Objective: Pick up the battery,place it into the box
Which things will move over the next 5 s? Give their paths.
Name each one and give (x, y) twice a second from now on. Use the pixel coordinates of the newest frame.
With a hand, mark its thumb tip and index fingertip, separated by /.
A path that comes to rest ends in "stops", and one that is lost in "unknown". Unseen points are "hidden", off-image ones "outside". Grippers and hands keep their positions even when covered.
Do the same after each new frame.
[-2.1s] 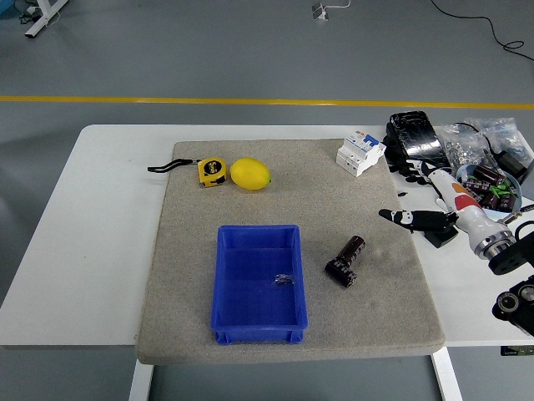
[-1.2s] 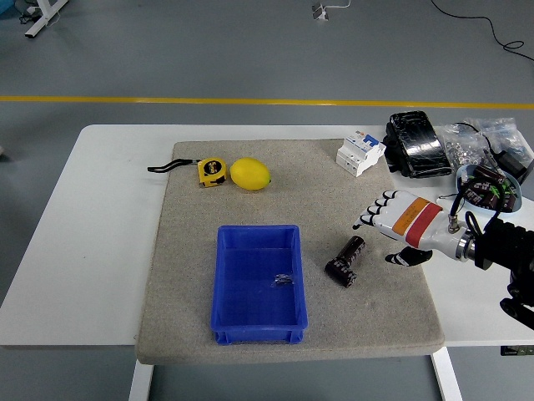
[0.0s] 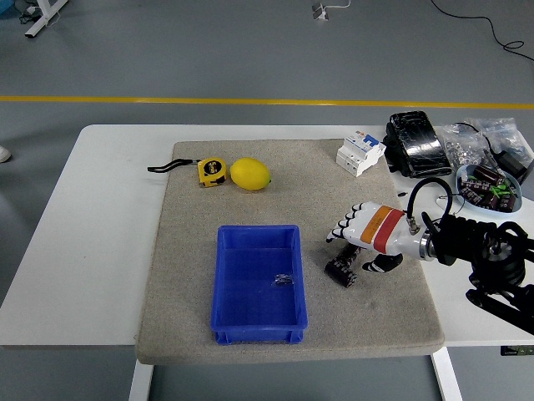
long black cylindrical battery: (351, 250) (351, 250) (351, 250) (350, 253) (352, 253) (352, 248) (334, 250) (329, 279) (346, 298) stops
white and black robot hand: (363, 267)/(327, 241) (355, 272)/(319, 247) (352, 267)/(335, 253) (355, 266)/(338, 254) (357, 265)/(341, 253) (356, 258)/(341, 248) (340, 244)/(324, 235) (320, 226)/(306, 223) (335, 241)/(320, 233) (358, 268)/(332, 246) (369, 285)/(331, 253)

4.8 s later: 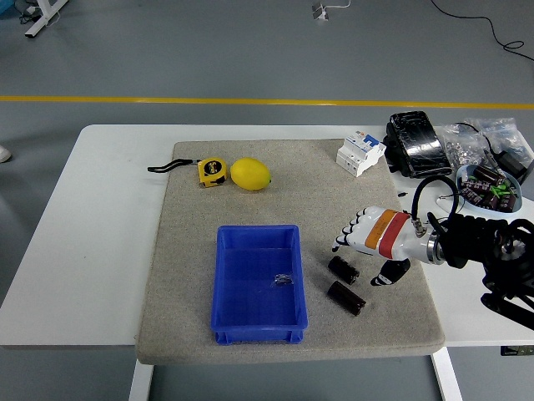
short black cylindrical battery: (343, 270) (343, 270) (343, 270) (343, 270) (343, 269) (343, 265) (316, 243) (270, 256) (246, 279) (244, 284) (244, 284)
white and black robot hand: (371, 283)/(334, 251) (364, 288)/(326, 256) (360, 286)/(322, 255) (359, 284)/(323, 253) (356, 282)/(330, 259) (356, 278)/(330, 254) (329, 256)/(303, 230) (286, 272)/(256, 244) (279, 277)/(232, 232) (342, 264)/(292, 226) (375, 290)/(327, 257)
human hand (bare wrist) on the left: outside outside outside outside outside outside (29, 43)/(24, 51) (65, 38)/(60, 46) (152, 75)/(147, 83) outside outside

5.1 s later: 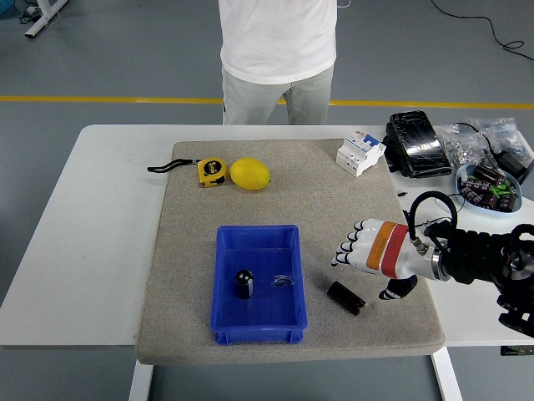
long black cylindrical battery: (346, 298) (346, 298) (346, 299) (343, 300) (343, 301) (344, 299) (343, 291) (336, 270) (299, 239) (254, 266) (253, 310)
white and black robot hand: (380, 297)/(332, 265) (370, 312)/(321, 282) (362, 314)/(314, 281) (355, 316)/(306, 282) (355, 317)/(310, 285) (351, 313)/(322, 289) (349, 306)/(323, 282) (342, 287)/(320, 262) (303, 258)/(285, 231) (264, 283)/(233, 254) (267, 274)/(221, 232)
human hand (bare wrist) on the left: outside (343, 3)/(338, 13) (305, 9)/(303, 18) (175, 53)/(173, 61) outside outside outside outside outside outside outside
human hand (with wristwatch) on the right: outside outside (279, 1)/(278, 7) (246, 62)/(244, 73) (189, 69)/(198, 78) (59, 93)/(68, 99) outside outside outside outside outside

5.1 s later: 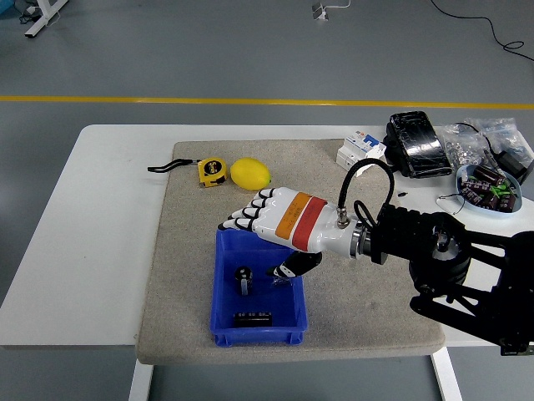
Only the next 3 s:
white and black robot hand: (268, 272)/(219, 227) (274, 195)/(250, 127) (305, 183)/(309, 108) (441, 120)/(408, 111) (524, 124)/(478, 127) (515, 133)/(471, 138) (512, 131)/(468, 137)

